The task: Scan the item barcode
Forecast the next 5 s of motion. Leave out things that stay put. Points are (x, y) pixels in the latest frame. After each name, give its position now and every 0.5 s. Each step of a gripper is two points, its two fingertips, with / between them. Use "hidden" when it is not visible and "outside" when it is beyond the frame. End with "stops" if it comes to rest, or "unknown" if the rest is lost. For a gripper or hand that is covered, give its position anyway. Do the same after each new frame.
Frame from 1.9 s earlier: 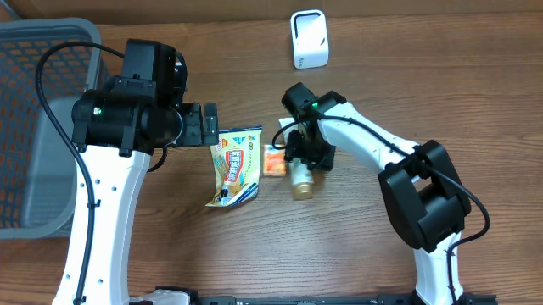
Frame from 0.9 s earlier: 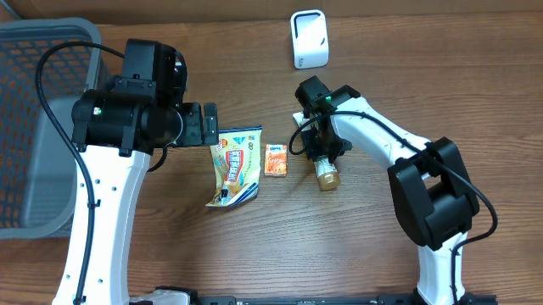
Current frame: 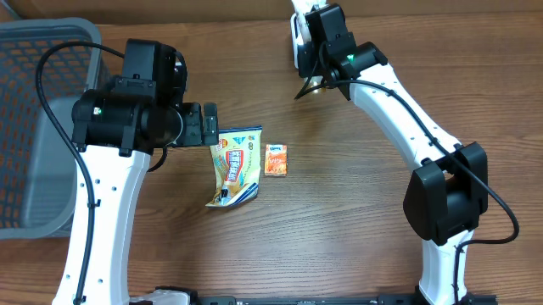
white tube with gold cap: (311, 44) (300, 30) (305, 36) (320, 38) (417, 26) (533, 93) (535, 128) (537, 145) (540, 151) (541, 156) (541, 156)
robot's right gripper: (311, 53)/(312, 53) (299, 33)/(301, 33) (300, 45)/(301, 46) (314, 46)/(315, 46) (429, 32)/(430, 34) outside outside outside outside (455, 38)/(472, 66) (327, 112)/(346, 118)

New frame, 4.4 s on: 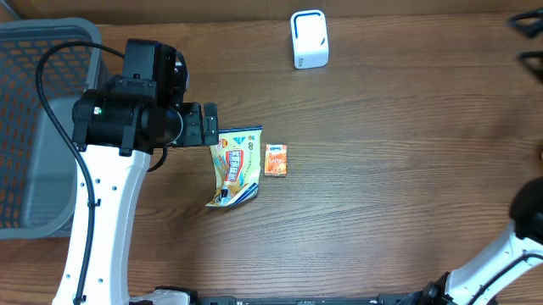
small orange packet: (276, 160) (276, 160) (276, 160) (276, 160) (277, 161) (283, 161) (290, 161) (295, 161) (296, 163) (305, 164) (312, 165)
robot's right gripper: (493, 26)/(505, 57) (342, 96)/(363, 104) (292, 152)/(302, 154) (281, 155)/(290, 157) (282, 158)/(292, 160) (315, 164)/(322, 166) (341, 139)/(353, 141) (301, 148)/(313, 149) (289, 157)/(298, 156) (327, 152)/(336, 152) (319, 153)/(333, 154)

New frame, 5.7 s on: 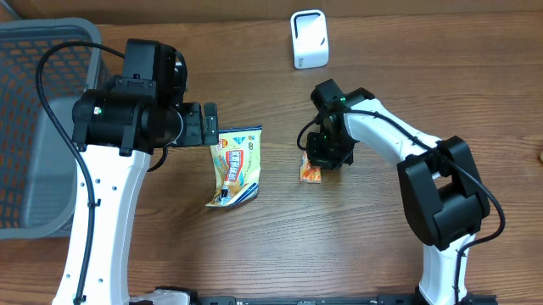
small orange packet: (311, 167) (305, 166) (312, 150) (316, 137) (318, 126) (339, 86) hidden hidden hidden hidden (376, 8)
robot's right gripper: (315, 168)/(318, 169) (310, 165)/(311, 165) (320, 145)/(320, 145) (319, 140)/(319, 140) (325, 127)/(325, 127) (355, 88)/(356, 88) (349, 37)/(349, 37) (337, 22)/(338, 22) (312, 35)/(312, 35) (326, 16)/(326, 16) (437, 25)/(437, 25)

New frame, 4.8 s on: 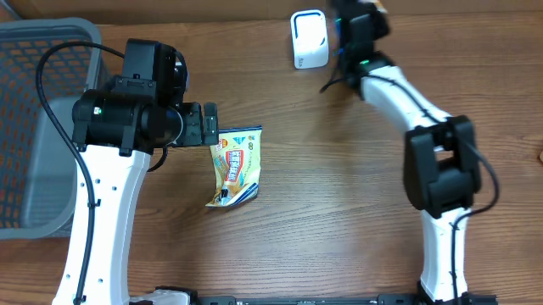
small orange packet: (376, 8) hidden hidden (540, 116) stops
yellow snack bag: (235, 166) (235, 166) (235, 166) (235, 166) (235, 166) (235, 166) (235, 166) (235, 166) (235, 166) (239, 162) (269, 156)
robot's right gripper: (381, 10)/(381, 10) (511, 65)/(511, 65) outside outside outside (528, 21)/(537, 46) (318, 80)/(340, 90) (245, 142)/(269, 147) (224, 157)/(248, 161) (223, 180)/(246, 183) (285, 155)/(302, 160)

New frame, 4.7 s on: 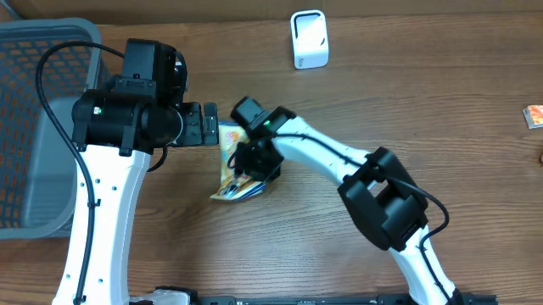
yellow snack bag: (241, 161) (287, 152) (327, 145) (330, 149) (348, 167) (351, 170) (351, 170) (347, 168) (324, 164) (291, 164) (310, 182)
robot's right gripper: (241, 175)/(258, 178) (309, 154)/(325, 159) (334, 144)/(336, 144) (338, 159)/(338, 159) (361, 161)/(368, 161) (323, 170)/(353, 161) (332, 177)/(360, 166) (350, 169)/(351, 169) (306, 157)/(306, 157) (283, 164)/(284, 164) (305, 178)/(317, 180)

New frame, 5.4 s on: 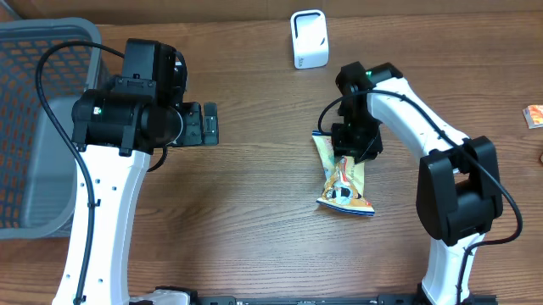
yellow snack bag: (343, 173) (343, 172) (343, 172) (343, 172) (343, 172) (338, 173) (334, 175) (310, 172) (256, 164) (274, 169) (292, 174)
robot's left gripper: (162, 131)/(212, 127) (162, 131)/(212, 127) (157, 127)/(208, 123) (193, 122)/(238, 114) (293, 186)/(324, 182) (322, 203)/(354, 191) (335, 195)/(335, 195) (289, 176)/(290, 176) (230, 160)/(231, 160) (267, 164)/(267, 164) (260, 167)/(302, 167)
robot's right gripper: (338, 162)/(356, 163) (343, 144)/(364, 144) (431, 96)/(482, 115) (484, 99)/(531, 131) (476, 95)/(519, 126) (475, 94)/(518, 126) stops

